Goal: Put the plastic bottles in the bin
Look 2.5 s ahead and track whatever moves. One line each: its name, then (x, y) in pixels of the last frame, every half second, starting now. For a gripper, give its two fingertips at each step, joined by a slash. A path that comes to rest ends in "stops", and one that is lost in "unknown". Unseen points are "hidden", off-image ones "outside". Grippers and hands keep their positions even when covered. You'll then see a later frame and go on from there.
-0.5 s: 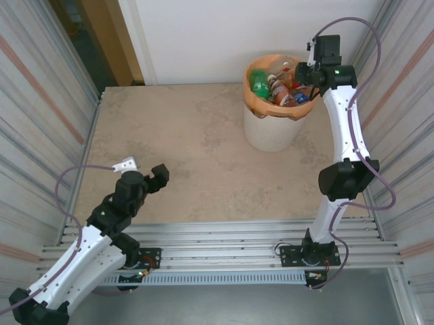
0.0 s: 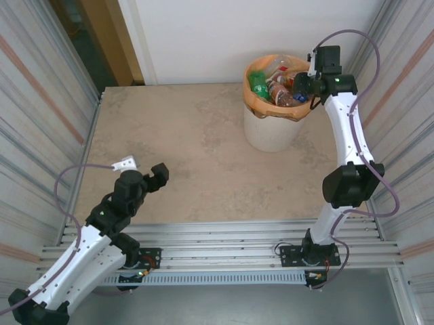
robot's left gripper: (140, 174)/(162, 166) (131, 169)/(155, 162) (121, 165)/(149, 163) (116, 166)/(141, 163) (129, 159)/(152, 160) (137, 149)/(159, 153)
robot's right gripper: (299, 84)/(311, 85) (305, 95)/(325, 96) (304, 151)/(330, 157) (299, 160)/(324, 164) (298, 154)/(321, 157) (289, 154)/(310, 156)

